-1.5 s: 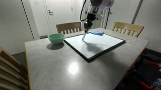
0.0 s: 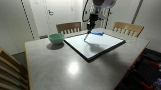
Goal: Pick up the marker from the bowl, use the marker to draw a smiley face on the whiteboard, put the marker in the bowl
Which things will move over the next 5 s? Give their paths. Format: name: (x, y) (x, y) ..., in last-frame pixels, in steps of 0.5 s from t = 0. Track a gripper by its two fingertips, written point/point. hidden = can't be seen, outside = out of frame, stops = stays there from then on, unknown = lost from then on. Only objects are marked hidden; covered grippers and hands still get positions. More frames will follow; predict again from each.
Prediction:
green and white marker: (87, 36) (88, 36) (89, 36) (90, 36) (91, 35) (92, 35) (92, 35) (90, 35) (88, 28) (82, 21) (72, 21)
gripper: (89, 33)/(88, 34) (90, 34)/(89, 34) (92, 33)/(91, 34) (92, 33)/(92, 33) (93, 33)/(93, 33) (95, 33)/(94, 33) (95, 33)/(94, 33) (94, 35)/(93, 36) (92, 32)/(92, 33) (86, 20)/(86, 20) (76, 20)/(76, 21)

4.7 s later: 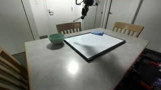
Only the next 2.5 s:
green and white marker: (78, 19) (69, 23) (63, 32) (62, 34) (61, 36) (61, 37)
gripper: (83, 19)/(82, 19) (73, 22)/(73, 23) (67, 32)/(67, 32) (67, 36)/(66, 36) (67, 34)/(65, 35) (64, 30)/(62, 31)

